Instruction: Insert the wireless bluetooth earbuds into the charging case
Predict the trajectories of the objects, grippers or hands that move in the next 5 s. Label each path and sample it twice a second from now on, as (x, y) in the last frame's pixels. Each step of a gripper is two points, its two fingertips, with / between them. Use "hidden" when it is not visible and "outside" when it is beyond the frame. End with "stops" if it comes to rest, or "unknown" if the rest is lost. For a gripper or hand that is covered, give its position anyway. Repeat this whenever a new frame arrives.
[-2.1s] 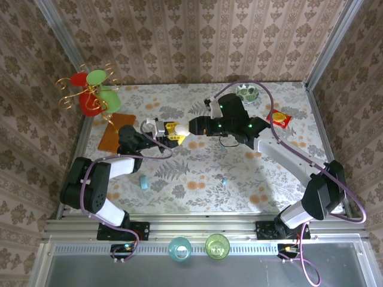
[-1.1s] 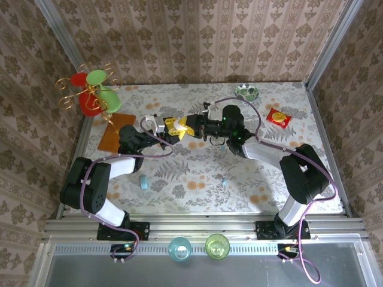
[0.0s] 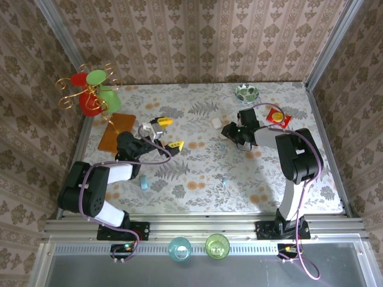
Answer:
light blue charging case: (144, 182) (144, 182) (144, 182) (144, 182) (144, 182) (144, 182) hidden hidden hidden hidden (192, 139)
robot's left gripper: (173, 121)/(183, 140) (173, 121)/(183, 140) (173, 121)/(182, 140) (168, 119)/(179, 136) (140, 126)/(161, 133) (132, 158)/(154, 157) (130, 182)/(152, 181) (139, 182)/(149, 181) (146, 180)/(151, 180) (172, 142)/(175, 145) (193, 138)/(195, 142)
robot's right gripper: (224, 132)/(227, 135) (231, 133)/(237, 137) (236, 133)/(245, 139) (240, 133)/(246, 136) (210, 130)/(222, 131) (205, 133)/(221, 131) (206, 135)/(222, 133) (207, 134)/(223, 132) (212, 129)/(227, 130) (210, 129)/(221, 136) (198, 134)/(205, 143)

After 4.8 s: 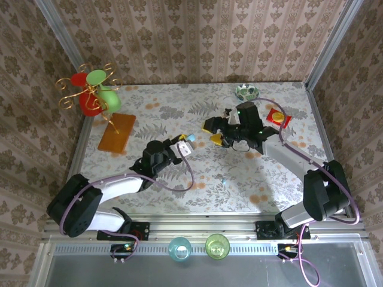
light blue charging case: (190, 138) (197, 141) (200, 139) (200, 134) (200, 129) (199, 128) (196, 130) (196, 133) stops
robot's left gripper: (187, 138)/(189, 141) (195, 138)/(196, 142) (196, 138)/(198, 142) (184, 126)/(196, 146) (191, 130)/(198, 150) (196, 126)/(200, 143) (196, 128)/(199, 141) (198, 130)/(200, 139) (199, 129)/(201, 144) (199, 131)/(200, 140) (198, 131)/(199, 139)
robot's right gripper: (202, 129)/(210, 138) (198, 135)/(202, 142) (198, 137)/(200, 141) (205, 132)/(207, 134) (204, 127)/(205, 129) (199, 127)/(199, 129) (198, 129)/(198, 131) (198, 131)/(198, 133) (198, 130)/(198, 132) (198, 130)/(198, 133) (199, 130)/(201, 134)

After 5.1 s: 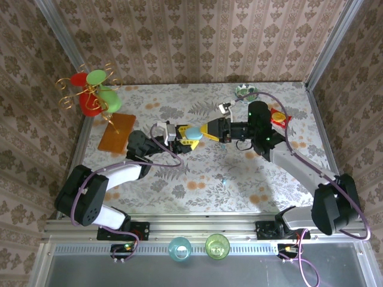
light blue charging case: (193, 133) (193, 138) (193, 138) (193, 137) (193, 137) (190, 136) (186, 134) stops
robot's left gripper: (196, 132)/(198, 140) (196, 137)/(197, 145) (196, 138)/(197, 145) (198, 140)/(198, 147) (198, 140)/(198, 147) (190, 136)/(192, 143) stops
robot's right gripper: (201, 130)/(203, 133) (195, 144)/(203, 135) (195, 142)/(205, 132) (198, 133)/(210, 123) (199, 133)/(211, 124) (215, 127)/(229, 123) (219, 142)/(232, 142) (220, 142)/(227, 139) (222, 146)/(227, 143) (221, 146)/(225, 144) (221, 148)/(224, 146)

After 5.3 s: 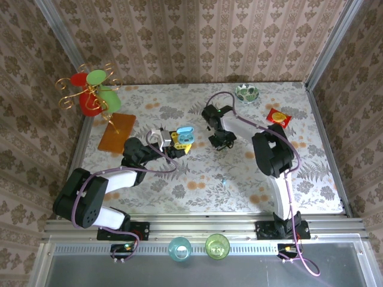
light blue earbud: hidden (218, 143) (212, 139) (207, 138) (196, 142) (194, 142) stops
robot's right gripper: (223, 148)/(225, 147) (215, 142)/(216, 142) (211, 134)/(212, 135) (209, 134)/(210, 134) (194, 139)/(195, 139) (194, 139)/(195, 139) (193, 141)/(195, 140) (193, 141)/(196, 140) (194, 139)/(202, 136) (211, 143)/(221, 140) (223, 161)/(234, 161)

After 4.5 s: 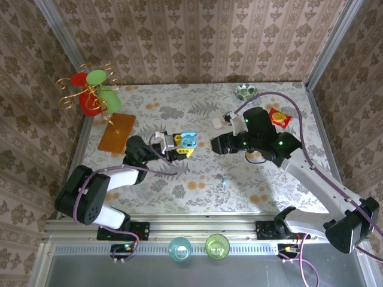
light blue earbud: (224, 181) (224, 181) (224, 181) hidden hidden hidden hidden hidden (219, 167) stops
robot's right gripper: (211, 143)/(221, 140) (223, 161)/(234, 162) (224, 179)/(230, 180) (218, 183)/(222, 184) (220, 182)/(226, 183) (221, 175)/(229, 176) (219, 166)/(228, 167) (217, 164)/(225, 165) (214, 158)/(221, 158) (212, 165)/(220, 165) (211, 162)/(219, 162)

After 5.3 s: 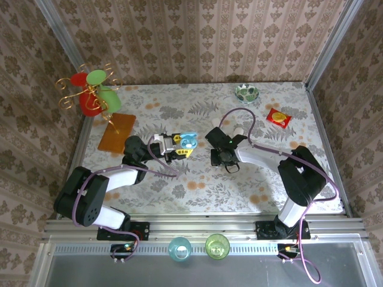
light blue charging case: (189, 141) (189, 141) (189, 141) (189, 141) (188, 141) (188, 141) (188, 141) (188, 141) (188, 141) (185, 138) (176, 130)
light blue earbud: (192, 143) (192, 143) (192, 143) (192, 143) (192, 143) (192, 143) (191, 143) (191, 143) (191, 143) (189, 140) (180, 132)
robot's left gripper: (191, 140)/(192, 148) (191, 140)/(192, 148) (191, 140)/(192, 148) (191, 140)/(192, 148) (191, 140)/(192, 148) (190, 140)/(192, 148) (190, 140)/(192, 148) (190, 140)/(192, 148) (190, 140)/(192, 148) (187, 136)/(189, 144) (177, 128)/(180, 135)
robot's right gripper: (216, 160)/(224, 160) (215, 164)/(221, 164) (214, 164)/(221, 164) (211, 170)/(220, 170) (210, 166)/(219, 166) (210, 166)/(218, 165) (215, 173)/(223, 173) (212, 168)/(220, 169) (207, 165)/(214, 166) (210, 168)/(218, 167) (208, 164)/(214, 161)

